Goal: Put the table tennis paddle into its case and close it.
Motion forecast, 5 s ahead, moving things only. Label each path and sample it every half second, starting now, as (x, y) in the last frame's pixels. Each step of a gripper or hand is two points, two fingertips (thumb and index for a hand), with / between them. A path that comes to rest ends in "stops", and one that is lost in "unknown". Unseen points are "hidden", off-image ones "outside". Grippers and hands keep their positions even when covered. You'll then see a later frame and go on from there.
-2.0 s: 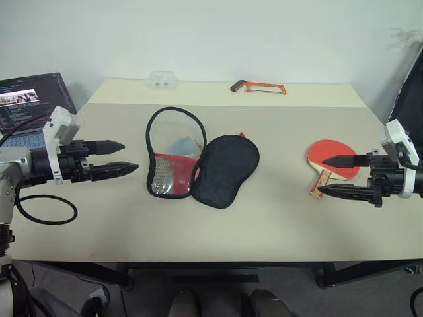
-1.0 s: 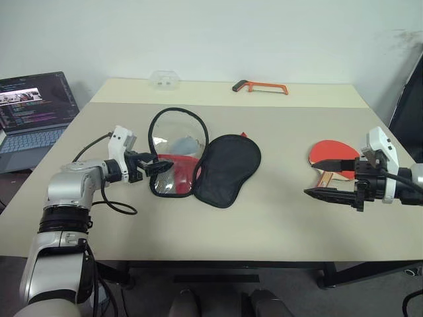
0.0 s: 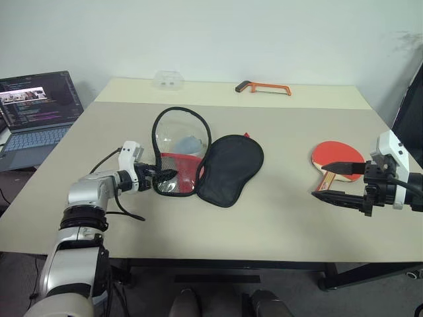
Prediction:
red and black paddle case: (206, 159) (219, 153) (238, 137) (242, 137) (246, 136) (246, 137) (240, 139) stops
red table tennis paddle: (336, 166) (338, 166) (338, 166) (338, 166) (338, 166) (338, 166) (335, 165) (335, 165) (335, 165) (336, 163) (335, 152)
blue and white plush keychain: (189, 147) (194, 145) (204, 136) (207, 134) (209, 131) (208, 131) (199, 132) stops
left gripper: (161, 170)/(178, 172) (185, 165)/(192, 164) (215, 151)/(220, 149) (221, 150)/(226, 148) (226, 150)/(231, 148) (223, 145)/(237, 146) (196, 135)/(213, 147) (189, 149)/(202, 170) (193, 153)/(205, 173) stops
right gripper: (321, 168)/(311, 193) (321, 168)/(311, 193) (321, 166)/(309, 192) (318, 166)/(307, 192) (315, 166)/(304, 192) (314, 166)/(302, 190) (338, 167)/(312, 174) (344, 165)/(322, 166) (335, 178)/(316, 176) (330, 175)/(319, 173) (329, 165)/(321, 164)

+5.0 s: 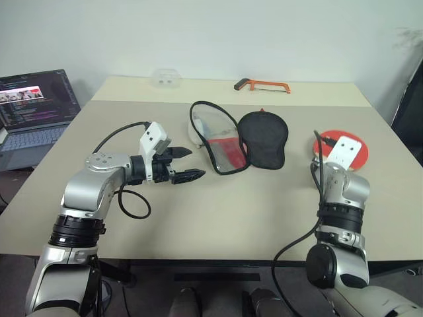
red and black paddle case: (240, 139) (233, 138) (233, 138) (233, 138) (233, 138) (233, 138) (234, 138) (237, 138) (240, 139) (259, 134) (260, 138)
red table tennis paddle: (339, 156) (281, 112) (266, 126) (260, 121) (257, 127) (257, 133) (259, 134) (261, 135) (263, 135) (267, 136) (261, 136)
left gripper: (192, 152)/(206, 172) (192, 152)/(206, 172) (188, 155)/(204, 176) (188, 155)/(204, 175) (188, 156)/(204, 175) (189, 155)/(205, 175) (189, 154)/(203, 172) (189, 153)/(201, 165) (190, 151)/(198, 159) (230, 132)/(239, 136) (238, 124)/(247, 125)
right gripper: (332, 168)/(325, 166) (282, 130)/(274, 130) (270, 142)/(262, 142) (265, 138)/(258, 138) (262, 144)/(255, 144) (265, 149)/(252, 149) (271, 150)/(252, 152) (279, 149)/(260, 158) (286, 148)/(268, 164) (293, 144)/(273, 159) (322, 133)/(299, 135)

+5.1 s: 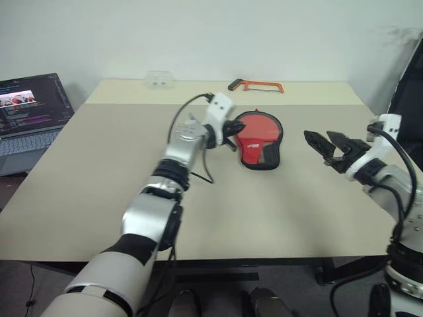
red and black paddle case: (259, 139) (258, 139) (257, 139) (255, 139) (253, 139) (255, 141) (247, 164) (239, 199) (238, 201) (237, 204) (241, 206)
red table tennis paddle: (259, 135) (258, 135) (256, 135) (254, 135) (253, 135) (253, 139) (245, 161) (238, 192) (237, 194) (237, 197) (240, 199)
blue and white plush keychain: (195, 131) (194, 131) (194, 131) (193, 131) (192, 131) (194, 131) (191, 133) (213, 147) stops
left gripper: (237, 124)/(245, 125) (211, 136)/(221, 149) (186, 152)/(200, 172) (189, 153)/(204, 173) (194, 157)/(208, 176) (197, 154)/(212, 173) (194, 153)/(208, 172) (192, 154)/(206, 173) (192, 154)/(206, 173) (191, 153)/(205, 172) (197, 142)/(212, 160)
right gripper: (327, 131)/(304, 131) (297, 148)/(289, 143) (280, 161)/(275, 152) (268, 160)/(263, 151) (259, 159)/(254, 154) (256, 162)/(253, 158) (253, 189)/(250, 184) (255, 234)/(252, 229) (254, 236)/(252, 231) (253, 240)/(251, 234) (253, 214)/(245, 216)

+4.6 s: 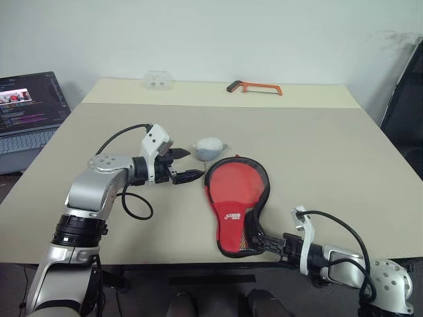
red and black paddle case: (237, 205) (241, 206) (245, 207) stops
red table tennis paddle: (237, 198) (240, 199) (244, 200) stops
blue and white plush keychain: (210, 149) (213, 148) (217, 148) (221, 148) (223, 149) (225, 143) (229, 139) (240, 137) (256, 137) (255, 148) (250, 143)
white handheld controller: hidden hidden hidden hidden hidden hidden hidden (15, 95) (20, 117) hidden hidden
left gripper: (191, 153)/(205, 172) (198, 141)/(213, 159) (204, 128)/(221, 145) (210, 130)/(226, 144) (216, 145)/(229, 155) (221, 142)/(229, 149) (227, 139)/(231, 144) (238, 136)/(243, 140) (253, 136)/(258, 142) (247, 143)/(253, 158) (239, 161)/(247, 180)
right gripper: (252, 242)/(251, 236) (253, 210)/(244, 212) (253, 177)/(237, 188) (252, 166)/(231, 176) (252, 175)/(234, 181) (246, 180)/(228, 187) (240, 185)/(222, 193) (238, 189)/(222, 197) (240, 190)/(223, 199) (237, 189)/(221, 199) (264, 162)/(248, 175)
human hand: outside outside outside outside outside outside outside (21, 104)/(36, 89) (28, 127)/(51, 104) outside outside

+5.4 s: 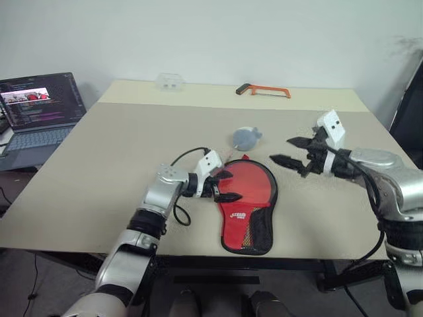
blue and white plush keychain: (246, 139) (245, 139) (244, 139) (242, 137) (241, 137) (243, 138) (241, 139) (241, 139) (241, 138) (247, 139) (269, 141)
white handheld controller: hidden hidden hidden hidden hidden hidden (1, 111) (3, 118) (4, 118) (1, 114) (5, 119)
left gripper: (233, 175)/(243, 197) (240, 178)/(251, 196) (245, 180)/(257, 195) (246, 181)/(258, 195) (245, 182)/(257, 195) (244, 182)/(256, 195) (245, 184)/(257, 199) (245, 184)/(256, 199) (245, 184)/(256, 199) (247, 185)/(258, 199) (254, 184)/(266, 199)
right gripper: (286, 141)/(269, 157) (280, 132)/(262, 141) (261, 133)/(248, 140) (250, 134)/(240, 142) (247, 133)/(235, 139) (266, 129)/(249, 134) (260, 124)/(244, 125) (252, 130)/(241, 132) (248, 133)/(239, 135) (255, 131)/(247, 133) (276, 132)/(269, 132)
human hand: outside outside outside outside outside (1, 125)/(9, 127) (1, 112)/(18, 116) (1, 119)/(21, 124) (2, 120)/(24, 126) (1, 115)/(17, 118) (2, 121)/(33, 128)

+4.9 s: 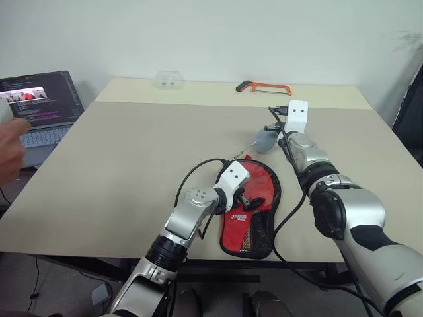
red and black paddle case: (249, 208) (252, 207) (253, 207) (255, 207) stops
red table tennis paddle: (249, 201) (252, 201) (253, 201) (255, 201) stops
blue and white plush keychain: (266, 140) (280, 143) (301, 145) (313, 150) (314, 157) (316, 157) (314, 154) (313, 154) (316, 153) (320, 152) (329, 160)
white handheld controller: (3, 114) (13, 139) (19, 165) (5, 207) hidden hidden hidden (7, 176) hidden hidden hidden
left gripper: (253, 184)/(265, 199) (256, 184)/(268, 199) (256, 184)/(268, 200) (256, 184)/(269, 201) (256, 182)/(269, 199) (254, 172)/(270, 192) (268, 178)/(281, 193) (266, 176)/(280, 190) (268, 175)/(281, 190) stops
right gripper: (272, 131)/(266, 131) (290, 136)/(282, 137) (310, 139)/(303, 141) (324, 146)/(317, 152) (324, 149)/(316, 168) (327, 157)/(310, 178) (336, 136)/(317, 141) (323, 141)/(305, 143) (322, 144)/(308, 146) (321, 146)/(311, 150) (326, 154)/(321, 162)
human hand: (2, 118)/(29, 124) (2, 135)/(48, 145) (3, 147)/(59, 172) (1, 208)/(30, 219) outside outside outside (1, 175)/(34, 184) (1, 196)/(24, 204) (0, 217)/(15, 223) (0, 230)/(9, 234)

